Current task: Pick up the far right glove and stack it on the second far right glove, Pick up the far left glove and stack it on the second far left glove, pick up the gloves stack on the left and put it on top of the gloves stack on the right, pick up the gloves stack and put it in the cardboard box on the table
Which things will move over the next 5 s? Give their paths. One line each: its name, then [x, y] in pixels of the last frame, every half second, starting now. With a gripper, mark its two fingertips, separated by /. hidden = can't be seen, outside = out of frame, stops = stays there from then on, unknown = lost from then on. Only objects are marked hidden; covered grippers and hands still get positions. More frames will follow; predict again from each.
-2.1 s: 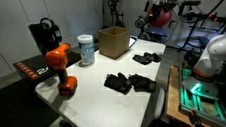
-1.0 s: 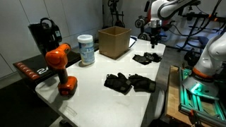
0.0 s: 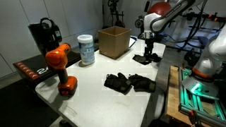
small black glove: [153, 57] [153, 57] [152, 57] [152, 54] [151, 53] [150, 52] [149, 51] [151, 50] [149, 53] [145, 56] [142, 58]
gripper: [151, 53]/[148, 57] [148, 56]/[146, 58] [147, 56]/[147, 57] [149, 52]/[148, 52] [145, 46]/[145, 46] [145, 49]/[144, 50] [147, 46]/[147, 47] [149, 46]/[149, 46] [149, 49]/[148, 49] [143, 52]/[143, 53] [138, 54]/[136, 56]

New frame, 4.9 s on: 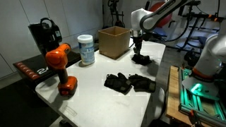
large black glove with grey patch: [118, 84] [118, 84] [118, 84] [118, 84] [118, 84] [118, 84] [118, 85] [118, 84] [120, 83] [126, 81] [137, 80]
gripper: [139, 55]/[138, 56] [136, 51]/[133, 54] [135, 51]/[132, 55] [127, 60]/[124, 64] [121, 68]/[116, 71] [120, 72]/[115, 74] [119, 75]/[117, 76] [118, 75]/[117, 75] [117, 74]/[117, 74] [123, 70]/[123, 70] [134, 68]/[134, 68]

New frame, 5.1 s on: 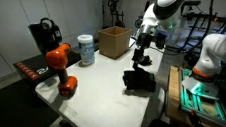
large black glove with grey patch: [138, 79] [141, 82] [142, 84] [143, 84] [144, 84] [145, 85] [145, 85] [145, 85] [145, 86] [143, 85] [140, 76]
large black glove with grey patch: [142, 83] [142, 83] [143, 84] [144, 84] [144, 84] [145, 84] [145, 84] [145, 85] [145, 86] [143, 85] [141, 79]
gripper: [135, 69]/[135, 68] [137, 71]/[136, 71] [138, 75]/[137, 75] [144, 74]/[140, 74] [148, 72]/[144, 73] [148, 70]/[146, 70] [150, 72]/[148, 73] [150, 76]/[147, 78] [145, 79]/[142, 80] [142, 80]/[141, 81] [139, 73]/[138, 73]

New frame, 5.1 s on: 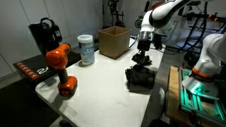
large black glove with grey patch: [140, 75] [140, 63] [140, 61] [142, 53] [144, 50] [144, 53] [143, 57] stops
large black glove with grey patch: [141, 78] [141, 65] [141, 64] [143, 55] [144, 52] [144, 55] [143, 58] stops
gripper: [138, 70]/[138, 70] [140, 57]/[139, 57] [139, 56]/[139, 56] [143, 48]/[142, 47] [145, 45]/[144, 44] [145, 49]/[144, 49] [145, 53]/[143, 52] [148, 52]/[143, 51] [149, 51]/[143, 50] [148, 52]/[143, 51] [146, 55]/[143, 53]

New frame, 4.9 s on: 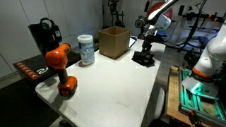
small black glove: [142, 58] [142, 58] [141, 58] [141, 58] [141, 50] [140, 43] [135, 32] [129, 16] hidden hidden hidden
small black glove: [141, 60] [141, 60] [141, 60] [140, 60] [141, 52] [140, 45] [135, 35] [128, 18] hidden hidden hidden
large black glove with grey patch: [144, 58] [143, 58] [142, 58] [142, 57] [142, 49] [141, 41] [136, 30] [130, 13] hidden hidden hidden
large black glove with grey patch: [144, 59] [143, 59] [143, 59] [142, 59] [142, 50] [141, 43] [136, 32] [130, 15] hidden hidden hidden
gripper: [146, 55]/[143, 53] [142, 56]/[140, 55] [139, 58]/[138, 57] [138, 56]/[138, 55] [139, 45]/[139, 44] [139, 42]/[139, 40] [135, 26]/[135, 24] [130, 10]/[130, 8] [123, 15]/[122, 13] [121, 20]/[120, 15] [124, 16]/[121, 7]

